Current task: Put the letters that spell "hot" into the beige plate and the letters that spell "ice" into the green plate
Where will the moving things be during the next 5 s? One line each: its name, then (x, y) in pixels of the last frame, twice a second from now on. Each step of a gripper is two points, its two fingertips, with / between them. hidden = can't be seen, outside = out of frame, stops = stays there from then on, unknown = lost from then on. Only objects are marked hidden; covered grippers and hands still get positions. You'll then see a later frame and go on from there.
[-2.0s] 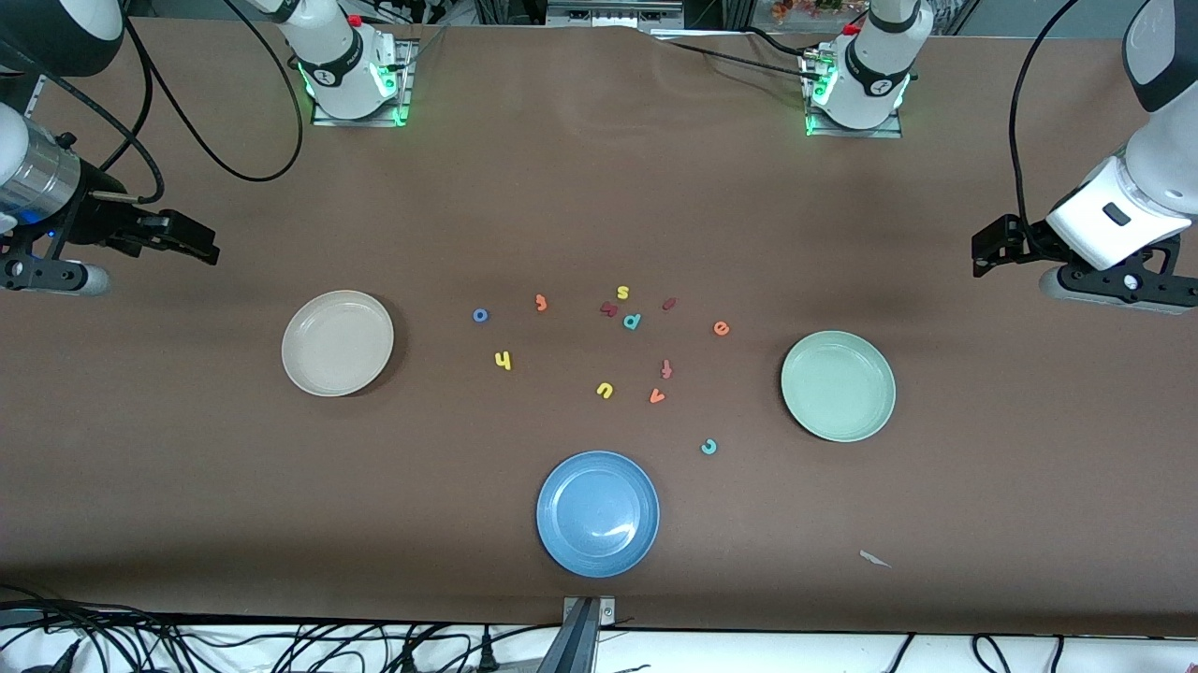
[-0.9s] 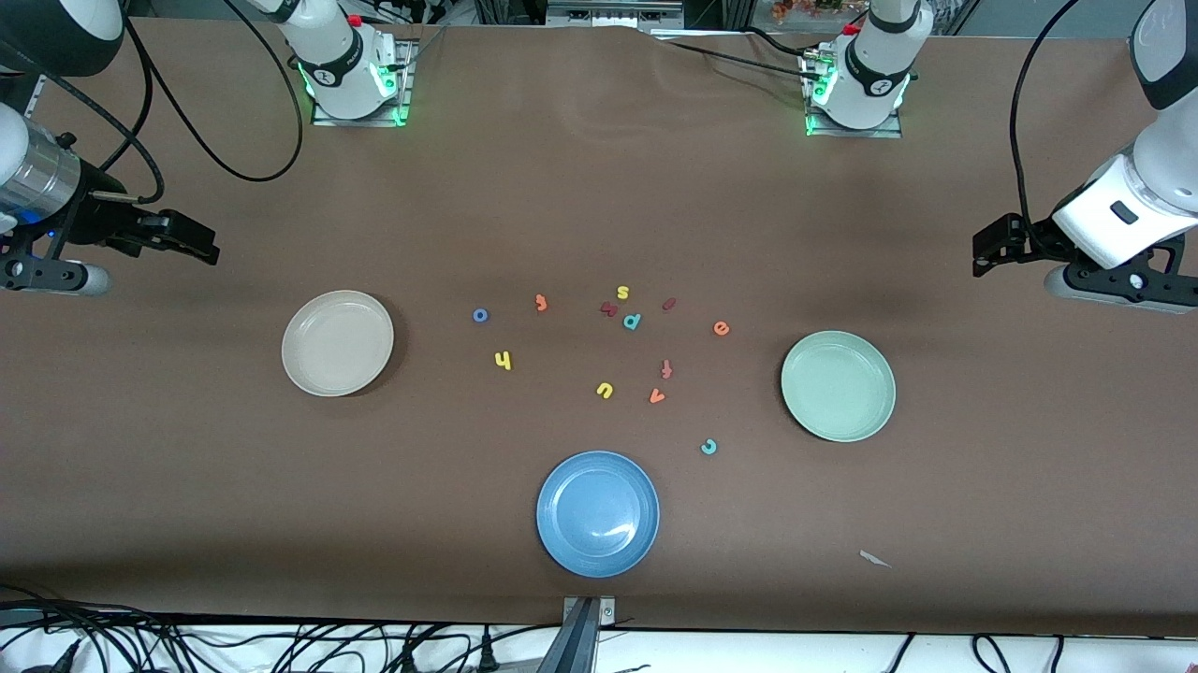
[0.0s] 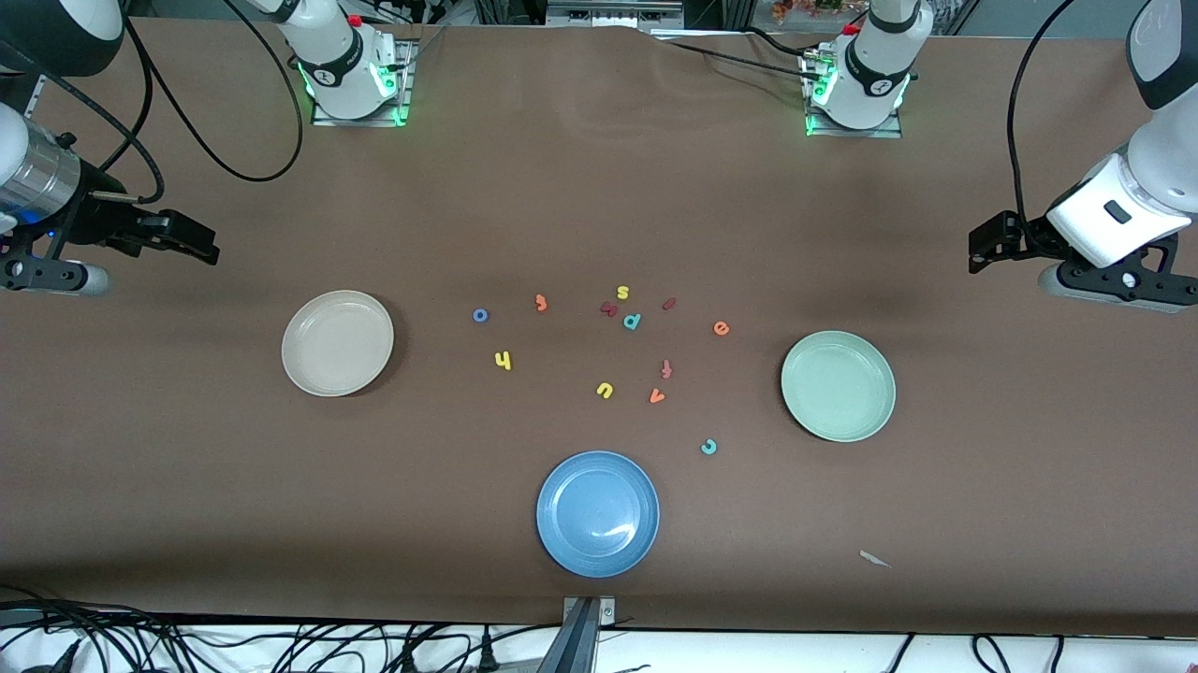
robot's left gripper: (973, 266)/(1047, 277) (977, 266)/(1051, 278) (975, 267)/(1050, 279) (985, 259)/(1061, 270) stops

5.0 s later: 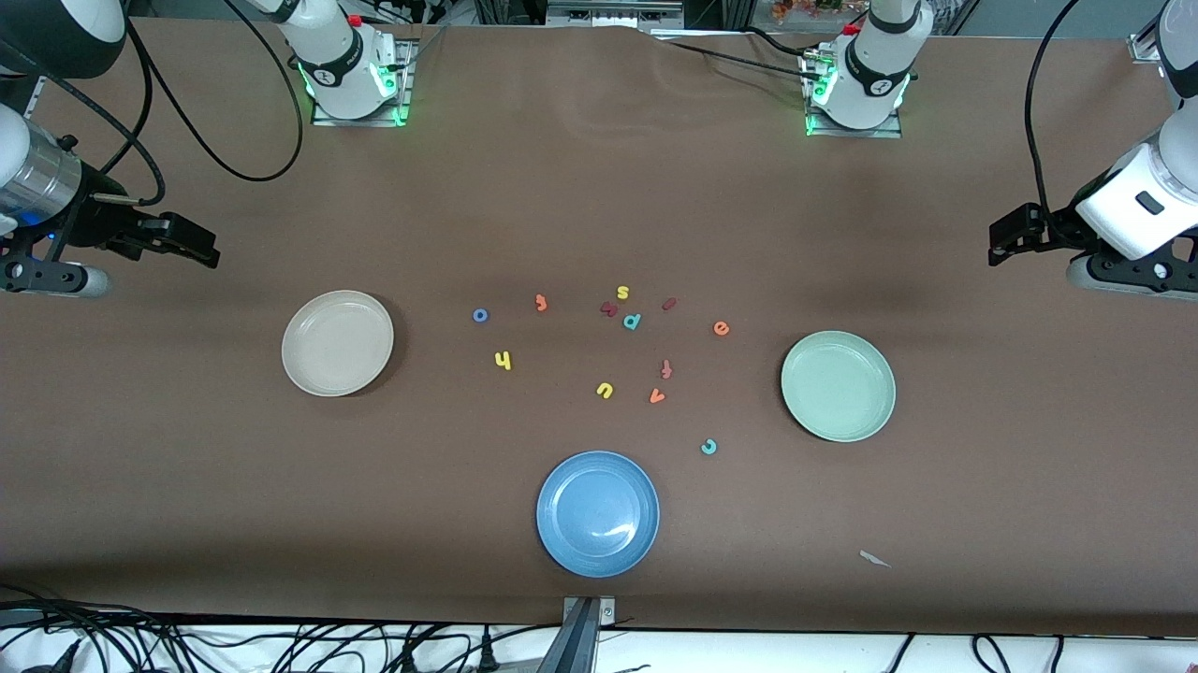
robot's left gripper: (992, 258)/(1067, 267) (922, 259)/(991, 283) (787, 293)/(842, 326) (729, 309)/(773, 343) (710, 307)/(749, 338) (697, 306)/(731, 336) (714, 321)/(731, 336) (716, 328)/(727, 338) (748, 331)/(761, 341) (815, 355)/(828, 364) (816, 365)/(829, 375)
robot's right gripper: (145, 254)/(214, 261) (145, 255)/(215, 262) (165, 264)/(233, 271) (238, 273)/(301, 283) (316, 289)/(376, 294) (400, 313)/(455, 317) (432, 338)/(484, 342) (460, 354)/(509, 357) (459, 358)/(508, 359) (476, 360)/(520, 360) (487, 363)/(512, 363)

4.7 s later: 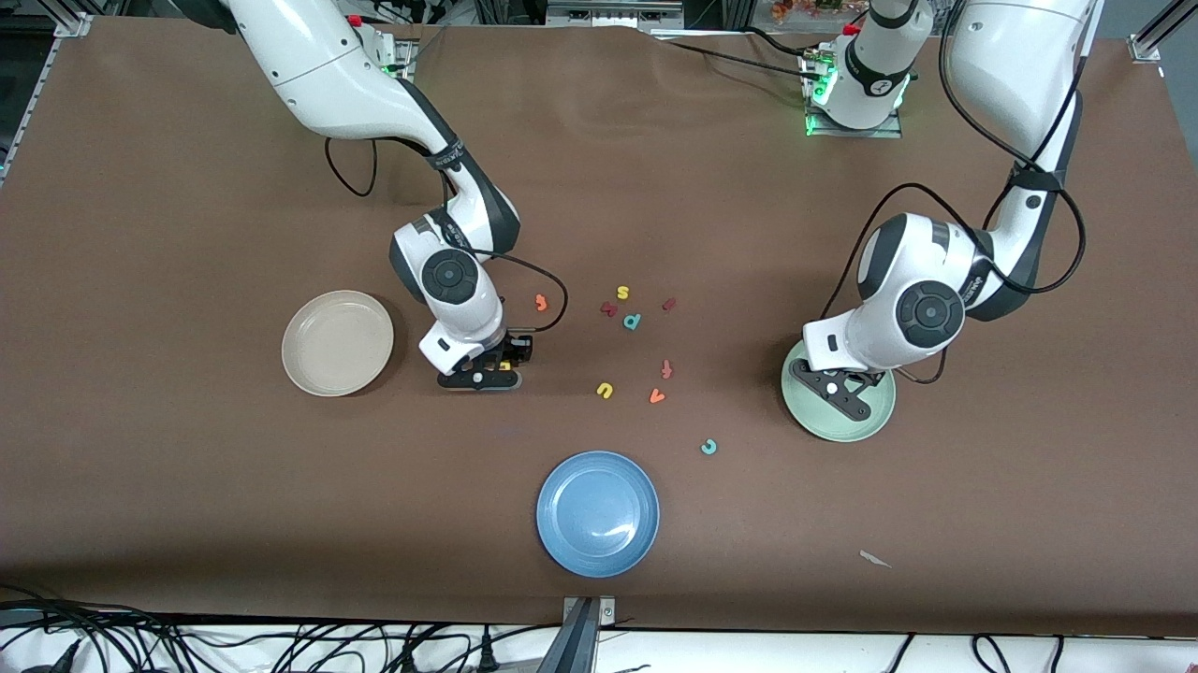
yellow letter h: (502, 359) (502, 359) hidden hidden hidden hidden hidden hidden hidden (328, 348) (328, 348)
robot's left gripper: (817, 356)/(830, 366) (840, 383)/(853, 392) (839, 390)/(851, 400) (823, 390)/(853, 413) (783, 390)/(825, 428) (716, 399)/(752, 439) (697, 424)/(727, 460) (700, 431)/(720, 454) (718, 445)/(726, 454) (774, 420)/(783, 429) (813, 376)/(823, 385)
robot's right gripper: (484, 363)/(515, 362) (488, 364)/(511, 364) (493, 365)/(510, 365) (498, 365)/(512, 365) (487, 376)/(501, 376) (402, 365)/(416, 364) (314, 346)/(329, 344) (315, 344)/(348, 339) (376, 329)/(424, 331) (442, 314)/(487, 323) (459, 310)/(501, 319)

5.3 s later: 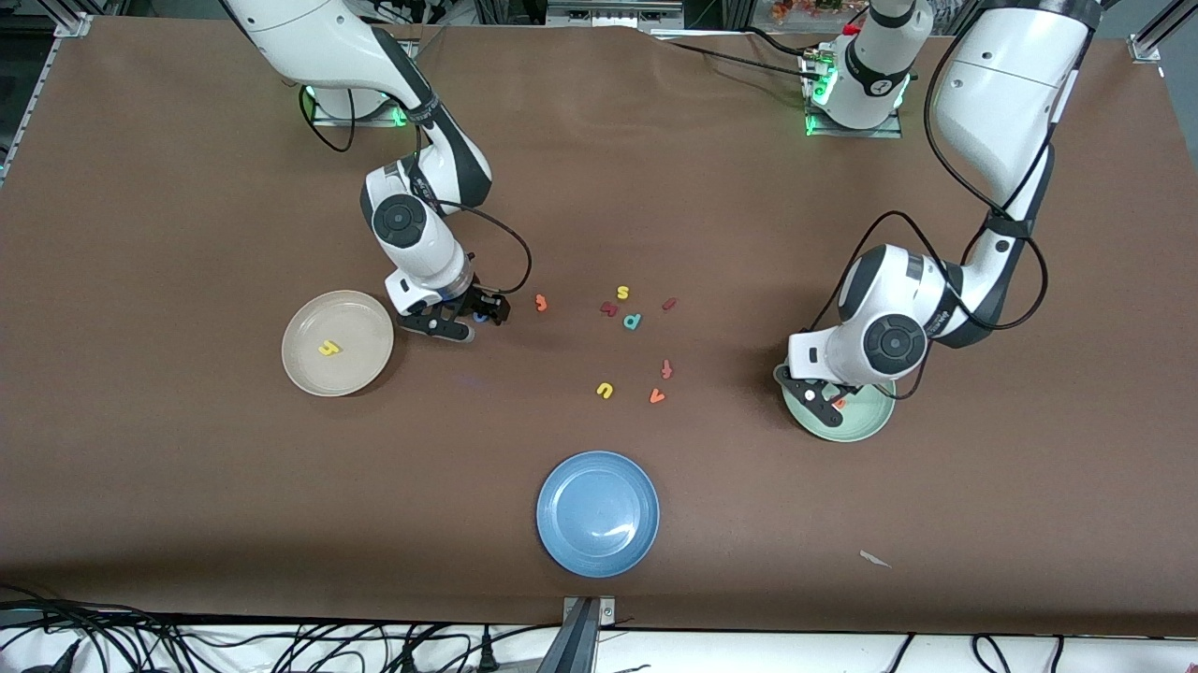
blue letter o: (479, 314) hidden hidden hidden hidden hidden (348, 329) stops
robot's left gripper: (809, 360)/(818, 368) (801, 348)/(829, 374) (736, 303)/(772, 341) (652, 265)/(686, 298) (654, 288)/(678, 311) (664, 298)/(671, 305) (683, 300)/(687, 304) (796, 340)/(802, 343) (834, 377)/(839, 379) (844, 371)/(857, 378) (828, 366)/(877, 390)
robot's right gripper: (462, 312)/(498, 320) (470, 316)/(492, 321) (474, 317)/(488, 320) (478, 320)/(491, 323) (447, 332)/(461, 335) (364, 330)/(379, 331) (331, 327)/(359, 326) (378, 320)/(427, 320) (455, 307)/(503, 308) (509, 303)/(556, 300) (516, 305)/(562, 301)

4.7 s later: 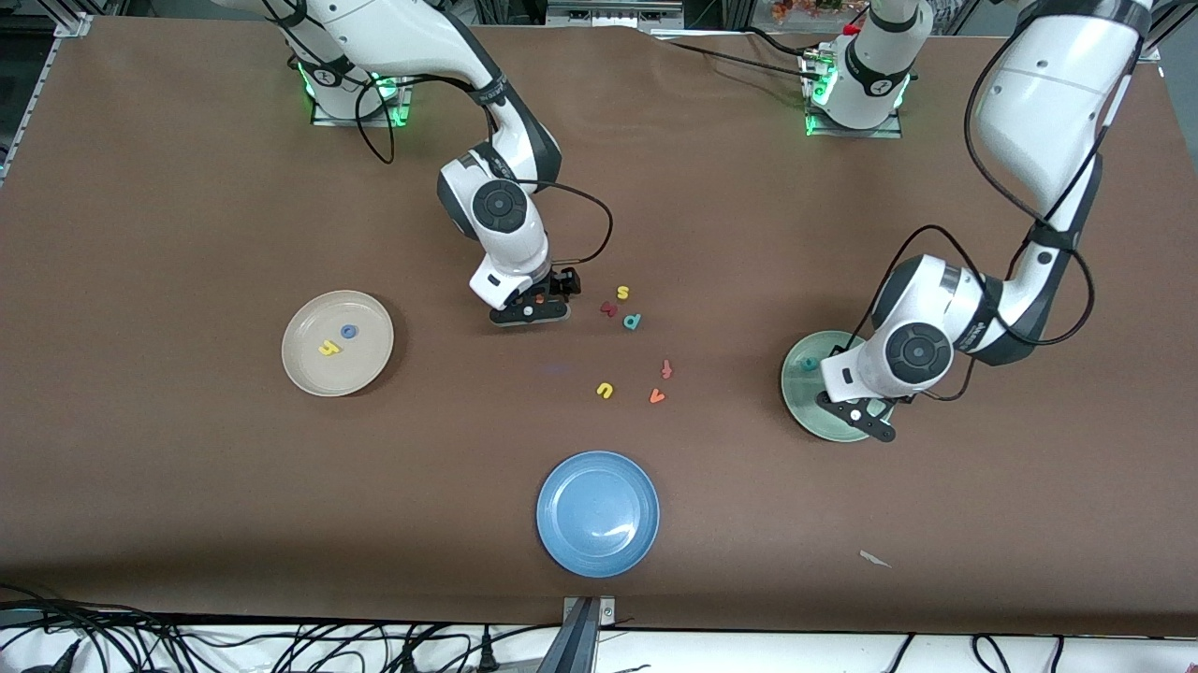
robot's left gripper: (845, 371)/(874, 386) (830, 360)/(884, 386) (884, 338)/(953, 365) (954, 304)/(1029, 319) (983, 285)/(1057, 295) (1001, 281)/(1076, 292) (1002, 280)/(1076, 292) (1002, 280)/(1076, 292) (1000, 281)/(1075, 293) (989, 266)/(1067, 280) (961, 246)/(1038, 264)
robot's right gripper: (518, 303)/(564, 298) (520, 306)/(558, 302) (530, 308)/(547, 306) (533, 308)/(543, 307) (528, 312)/(538, 312) (451, 333)/(461, 333) (362, 336)/(373, 334) (339, 338)/(373, 334) (329, 337)/(382, 330) (322, 329)/(378, 324) (287, 326)/(343, 320)

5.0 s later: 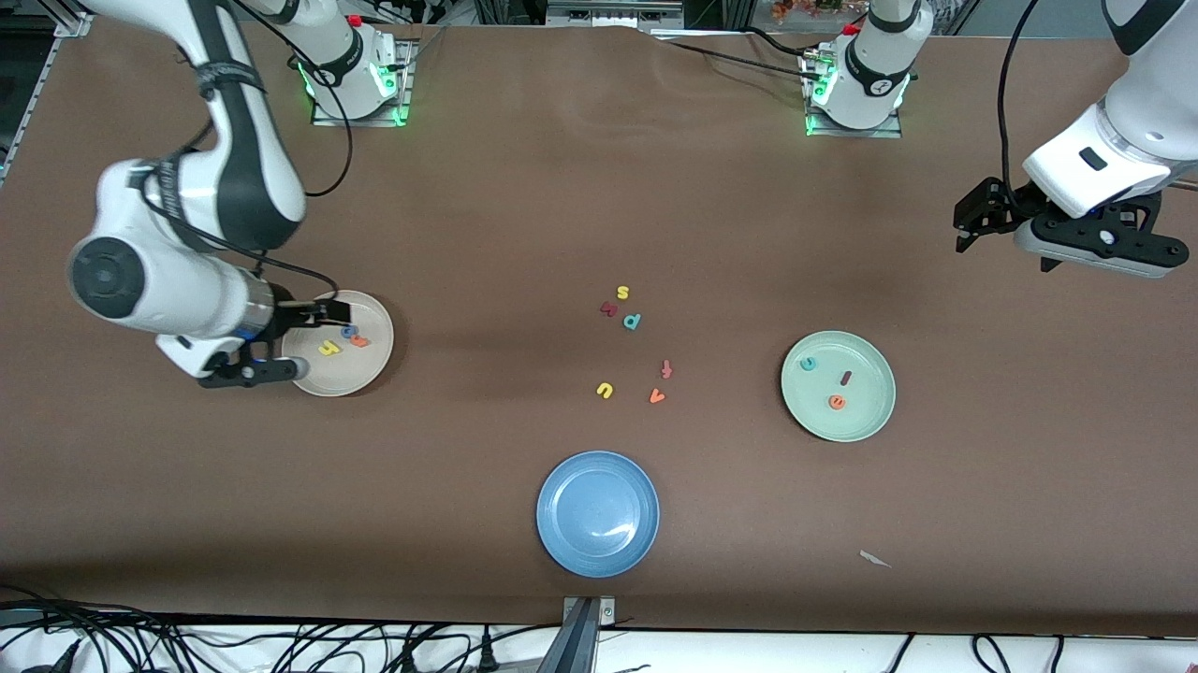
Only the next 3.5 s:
robot's right gripper: (285, 325)/(342, 320) (205, 264)/(270, 258) (146, 210)/(217, 206) (131, 205)/(203, 202) (123, 208)/(196, 205) (114, 210)/(188, 208) stops

